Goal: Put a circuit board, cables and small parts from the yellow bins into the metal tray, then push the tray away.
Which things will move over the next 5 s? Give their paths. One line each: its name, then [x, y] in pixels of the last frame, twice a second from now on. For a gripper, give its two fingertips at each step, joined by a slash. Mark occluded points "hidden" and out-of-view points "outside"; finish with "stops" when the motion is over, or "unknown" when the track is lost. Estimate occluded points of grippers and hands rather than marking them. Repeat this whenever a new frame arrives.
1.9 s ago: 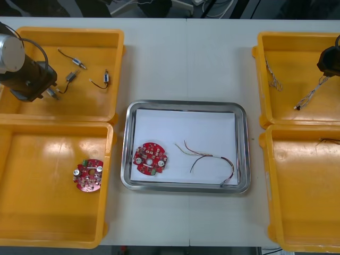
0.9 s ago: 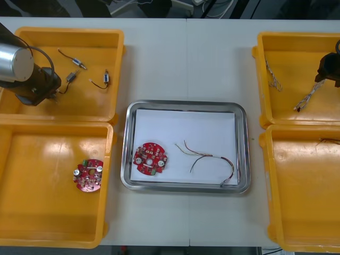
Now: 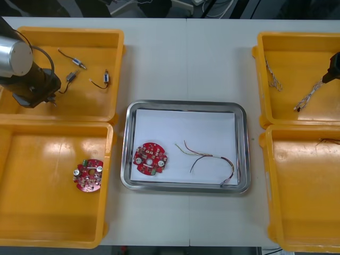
small silver motor with wire: [50, 98] [47, 94] [63, 88] [96, 85] [133, 97] [144, 111] [149, 121] [148, 124] stops
twisted black and white cable: [312, 93] [312, 93] [312, 93] [312, 93] [312, 93] [312, 93] [312, 93] [312, 94] [314, 96] [323, 94] [324, 91]
robot's left gripper: [53, 97]/[49, 100] [46, 92]/[41, 94] [69, 88]/[63, 90] [100, 81]/[94, 82] [138, 97]/[132, 97] [155, 110]/[150, 109] [155, 123]/[150, 122] [160, 125]/[144, 123] [166, 123]/[149, 122] [148, 110]/[129, 112] [114, 96]/[96, 96]
robot's right gripper: [323, 83]/outside [319, 84]/[337, 89] [315, 90]/[330, 98] [308, 84]/[322, 93] [307, 90]/[320, 99] [304, 94]/[317, 103] [303, 93]/[316, 102] [310, 97]/[310, 97] [313, 95]/[314, 95] [322, 90]/[323, 90] [330, 83]/[330, 83]

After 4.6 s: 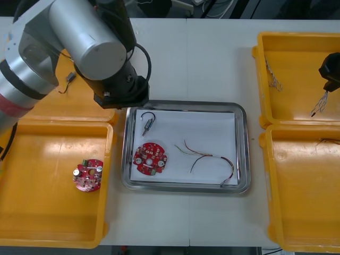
small silver motor with wire: [70, 80] [70, 80] [70, 80] [70, 80] [70, 80] [70, 80] [70, 80] [70, 80] [70, 80] [68, 80] [63, 77]
twisted black and white cable: [326, 94] [324, 90] [318, 94] [303, 106] [281, 112] [256, 113] [231, 114] [215, 118] [207, 123] [206, 126] [207, 128]
robot's left gripper: [141, 106]/[122, 107] [109, 94]/[91, 93] [79, 85]/[61, 84] [69, 81]/[52, 78] [77, 78]/[63, 71] [76, 81]/[64, 73] [80, 82]/[69, 74] [79, 85]/[67, 77] [76, 81]/[73, 79] [77, 81]/[74, 79] [68, 75]/[65, 73]
robot's right gripper: [326, 91]/[326, 91] [326, 81]/[326, 81] [317, 91]/[317, 92] [301, 103]/[301, 103] [290, 117]/[290, 117] [259, 124]/[259, 124] [234, 117]/[234, 117] [213, 118]/[213, 117] [203, 121]/[203, 121] [202, 127]/[202, 127] [203, 130]/[204, 127]

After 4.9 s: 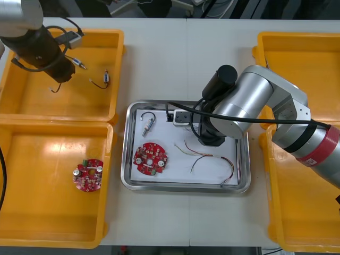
small silver motor with wire: [62, 78] [64, 76] [72, 75] [97, 81] [128, 99] [150, 120] [161, 130] [164, 133] stops
robot's left gripper: [70, 80]/[67, 78] [68, 71]/[64, 69] [75, 76]/[71, 73] [103, 74]/[98, 73] [136, 95]/[130, 95] [155, 119]/[149, 119] [167, 130]/[162, 130] [169, 132]/[164, 131] [176, 132]/[159, 131] [171, 130]/[155, 128] [151, 109]/[133, 111]
robot's right gripper: [203, 130]/[203, 129] [203, 133]/[204, 117] [220, 133]/[222, 117] [237, 112]/[242, 96] [273, 92]/[284, 78] [311, 80]/[329, 70] outside outside outside outside outside

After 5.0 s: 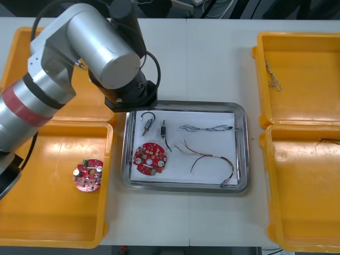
robot's left gripper: [151, 109]/[133, 111] [111, 102]/[92, 105] [85, 101]/[66, 102] [53, 118]/[33, 120] [39, 131]/[19, 134] [40, 139]/[21, 140] stops
robot's right gripper: outside outside [334, 141]/outside [291, 154]/[305, 140] [237, 175]/[243, 154] [200, 186]/[204, 165] [186, 199]/[189, 179] [178, 206]/[179, 187] [180, 203]/[181, 184] [180, 199]/[181, 181] [181, 196]/[182, 180]

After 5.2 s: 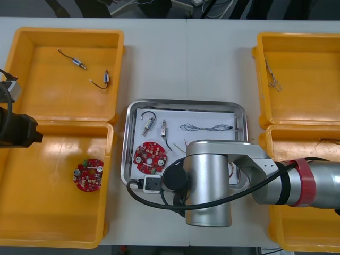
small silver motor with wire: [149, 123] [148, 117] [147, 112] [147, 102] [148, 88] [153, 72] [158, 59] [159, 50] [161, 44] stops
small silver motor with wire: [165, 133] [164, 127] [162, 121] [162, 111] [164, 96] [165, 86] hidden [174, 58] [175, 51] stops
twisted black and white cable: [208, 127] [206, 121] [205, 115] [204, 105] [205, 92] [208, 76] [211, 67] hidden hidden hidden hidden
metal tray lined with white paper: [185, 146] [184, 139] [183, 131] [183, 121] [184, 106] [188, 89] [191, 76] [192, 67] [193, 61] stops
round red circuit board: [150, 158] [150, 152] [149, 145] [148, 134] [149, 118] [154, 100] [158, 86] [160, 77] [161, 70] stops
multicoloured wire harness: [208, 159] [207, 151] [206, 144] [205, 133] [205, 118] [208, 100] [211, 87] [211, 79] [211, 72] stops
robot's right gripper: [182, 191]/[182, 186] [183, 186]/[183, 180] [183, 177]/[183, 172] [180, 167]/[180, 162] [180, 148]/[180, 143] [184, 128]/[185, 123] [187, 112]/[187, 108] [189, 102]/[189, 98] [189, 95]/[189, 91] [188, 95]/[189, 91] [188, 99]/[189, 87]

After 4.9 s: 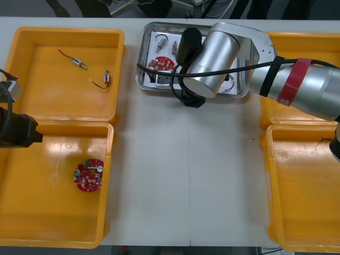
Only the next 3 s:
robot's right gripper: [187, 98]/[188, 86] [191, 103]/[193, 86] [208, 120]/[210, 101] [235, 106]/[247, 89] [292, 116]/[312, 109] [331, 125]/outside outside

